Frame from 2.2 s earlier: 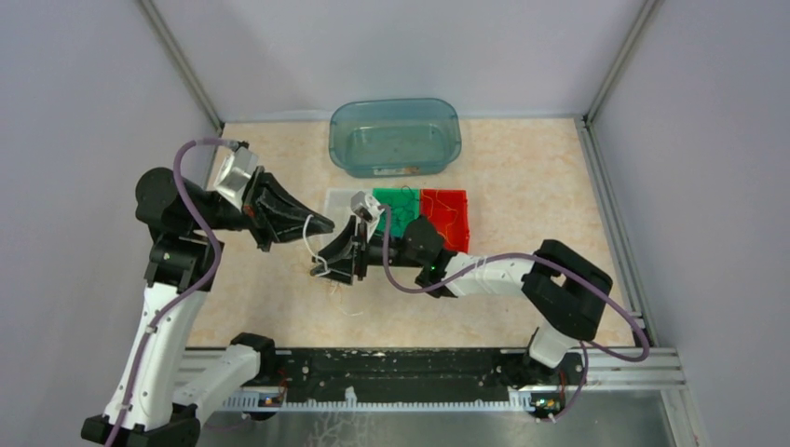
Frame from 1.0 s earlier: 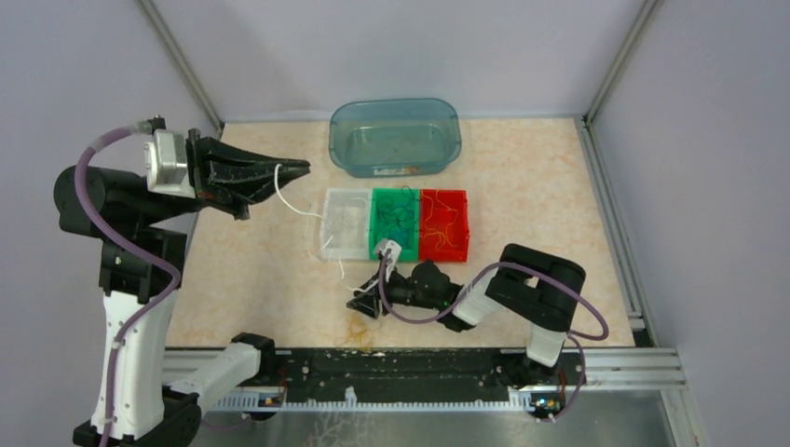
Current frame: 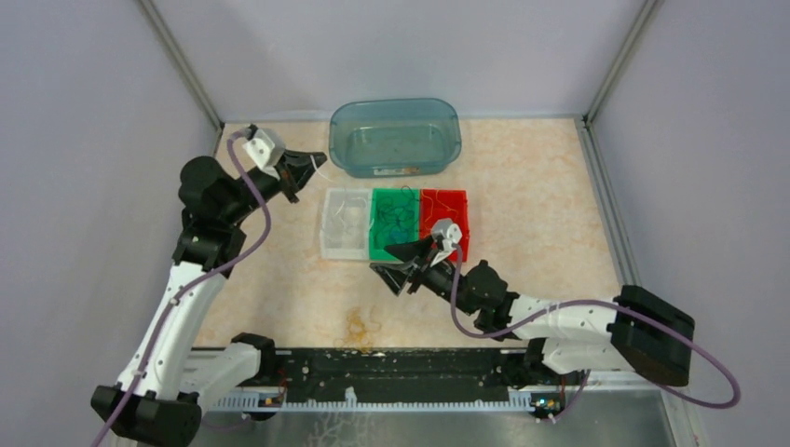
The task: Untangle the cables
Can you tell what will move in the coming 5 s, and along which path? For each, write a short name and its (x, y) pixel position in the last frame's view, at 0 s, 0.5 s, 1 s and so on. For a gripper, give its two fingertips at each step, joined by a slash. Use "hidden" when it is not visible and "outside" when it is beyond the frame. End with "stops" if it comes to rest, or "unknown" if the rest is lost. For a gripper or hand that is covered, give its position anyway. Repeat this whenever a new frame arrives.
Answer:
white cable: (336, 212) (342, 219) (344, 222) (346, 225) (348, 226) (351, 227) (353, 228) (351, 227) stops
robot's left gripper: (325, 154)/(325, 154) (333, 161)/(333, 161) (341, 165)/(341, 165) (355, 170)/(355, 170) (347, 196)/(351, 203) (342, 192)/(356, 216) (349, 197)/(359, 218) (358, 206)/(363, 215) (350, 212)/(351, 214) (340, 165)/(360, 191) (302, 134)/(328, 160)
robot's right gripper: (371, 262)/(384, 246) (389, 251)/(405, 238) (393, 250)/(409, 237) (395, 247)/(412, 235) (403, 239)/(421, 228) (398, 237)/(418, 226) (397, 242)/(416, 231) (399, 241)/(419, 231) (401, 239)/(420, 230) (381, 263)/(399, 244) (349, 325)/(353, 300)

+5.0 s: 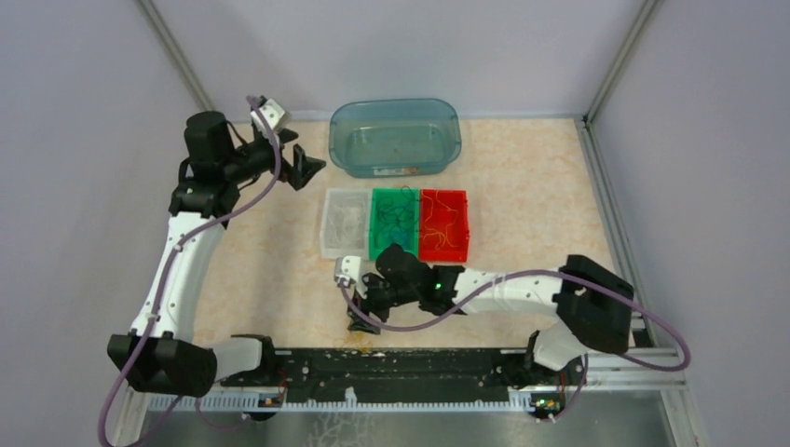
thin yellow cable: (358, 327) (352, 303) (338, 243) (338, 258) (339, 266) (342, 262) (345, 257) (343, 264) (340, 272) stops
thin yellow cable: (358, 328) (352, 305) (338, 245) (339, 261) (341, 270) (344, 267) (347, 263) (344, 269) (341, 276) stops
robot's left gripper: (300, 135)/(326, 161) (282, 135)/(312, 155) (305, 168)/(322, 197) (329, 218)/(330, 254) (333, 238)/(333, 240) (333, 241)/(333, 254) (333, 231)/(333, 260) (331, 231)/(331, 248) (336, 240)/(336, 251) stops
robot's right gripper: (348, 327)/(351, 302) (348, 320)/(348, 320) (345, 249)/(345, 248) (340, 241)/(340, 240) (337, 243)/(337, 243) (348, 230)/(348, 229) (346, 233)/(346, 233) (340, 246)/(340, 245) stops

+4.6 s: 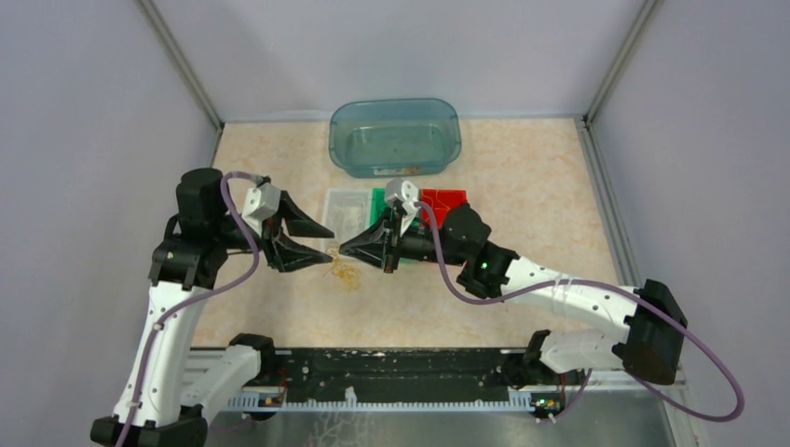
thin yellow cable: (344, 272) (344, 273) (346, 265) (356, 272) (360, 275) (352, 268) (341, 258) (344, 247) (353, 246) (359, 242) (359, 242)
thin yellow cable: (347, 275) (344, 277) (347, 269) (358, 274) (362, 277) (353, 269) (341, 259) (345, 247) (354, 245) (360, 241) (360, 241)
robot's left gripper: (334, 235)/(332, 257) (333, 236)/(334, 247) (333, 233)/(333, 236) (333, 228)/(333, 229) (328, 210)/(336, 230) (323, 201)/(336, 225) (323, 204)/(335, 230) (331, 234)/(336, 257) (327, 229)/(334, 252) (334, 232)/(338, 249) (337, 231)/(341, 247)
robot's right gripper: (339, 247)/(339, 246) (339, 247)/(339, 246) (339, 241)/(340, 238) (334, 227)/(337, 222) (348, 277)/(356, 260) (363, 298)/(365, 283) (356, 268)/(356, 268) (350, 255)/(350, 255) (367, 257)/(367, 257) stops

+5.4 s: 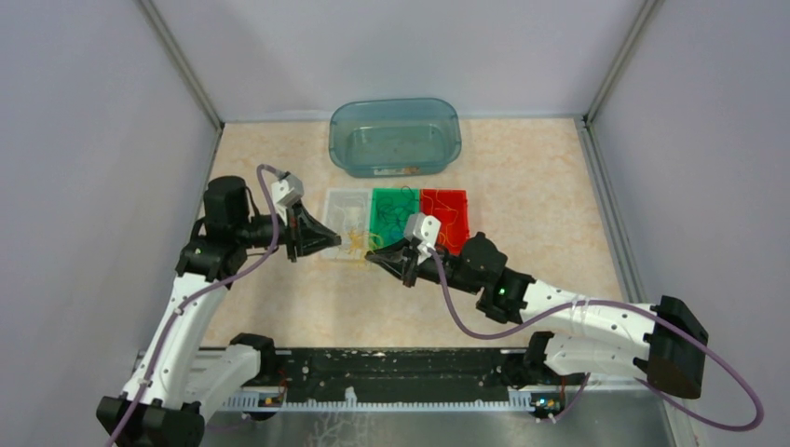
thin yellow cable: (359, 242) (345, 233) (336, 240) (337, 255) (331, 251) (319, 236) (317, 214) (336, 215) (326, 225) stops
thin yellow cable: (360, 241) (349, 238) (341, 245) (343, 268) (341, 274) (333, 264) (332, 242) (366, 243) (404, 317) stops
robot's left gripper: (341, 239)/(341, 239) (329, 205)/(329, 205) (323, 217)/(323, 217) (326, 230)/(326, 230) (321, 206)/(321, 206) (310, 179)/(310, 179) (290, 153)/(290, 153) (300, 171)/(300, 171) (304, 181)/(304, 181) (319, 198)/(319, 198) (321, 205)/(321, 205)
robot's right gripper: (366, 253)/(366, 253) (362, 269)/(370, 248) (355, 239)/(368, 207) (313, 253)/(318, 226) (313, 266)/(314, 255) (323, 273)/(325, 264) (333, 279)/(336, 272) (365, 249)/(379, 218) (349, 238)/(364, 203) (380, 231)/(396, 196) (333, 250)/(339, 215)

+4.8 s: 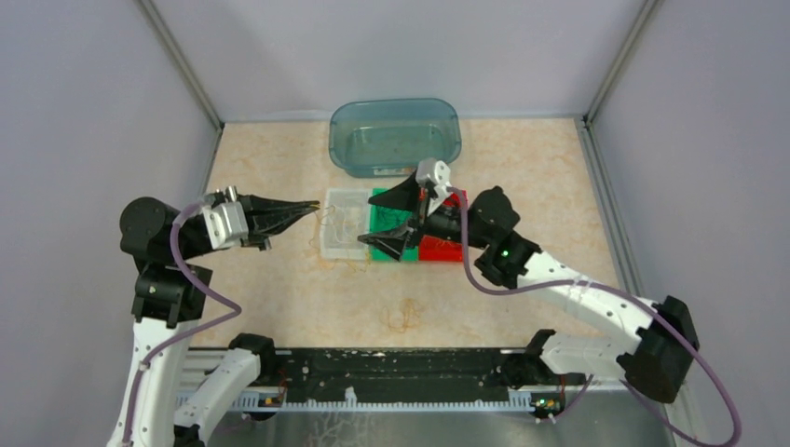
thin yellow cable: (332, 225) (324, 225) (367, 232) (409, 238) (443, 241) (441, 237) (441, 234) stops
thin yellow cable: (404, 316) (404, 316) (404, 316) (404, 316) (404, 316) (404, 316) (404, 316) (404, 316) (404, 317) (409, 319) (417, 280)
robot's left gripper: (319, 202)/(319, 202) (322, 207)/(322, 207) (317, 192)/(326, 219) (306, 170)/(329, 211) stops
robot's right gripper: (357, 236)/(367, 201) (313, 249)/(315, 222) (310, 222)/(311, 222) (406, 191)/(406, 191) (438, 206)/(438, 205) (438, 204)/(447, 201) (420, 190)/(438, 181) (394, 308)/(405, 276) (400, 325)/(410, 298) (404, 308)/(404, 308) (413, 239)/(414, 238)

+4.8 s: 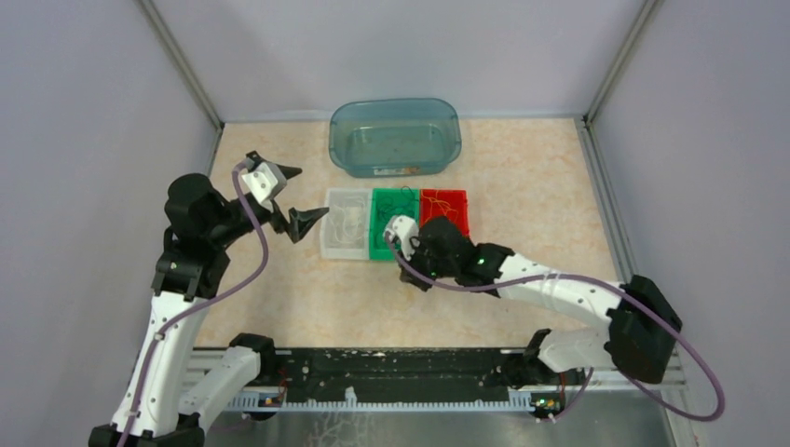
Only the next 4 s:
thin yellow cable: (411, 295) (428, 248) (438, 223) stops
robot's left gripper: (303, 171)/(328, 207) (299, 170)/(326, 202) (298, 170)/(326, 200) (297, 169)/(325, 198) (279, 201)/(307, 213) (285, 223)/(312, 229) (277, 220)/(307, 225) (276, 207)/(308, 212) (276, 207)/(307, 212)
robot's right gripper: (401, 276)/(402, 276) (447, 199)/(447, 199) (452, 203)/(453, 203) (432, 213)/(463, 198) (516, 186)/(554, 198) (541, 224)/(575, 242) (520, 217)/(555, 225) stops

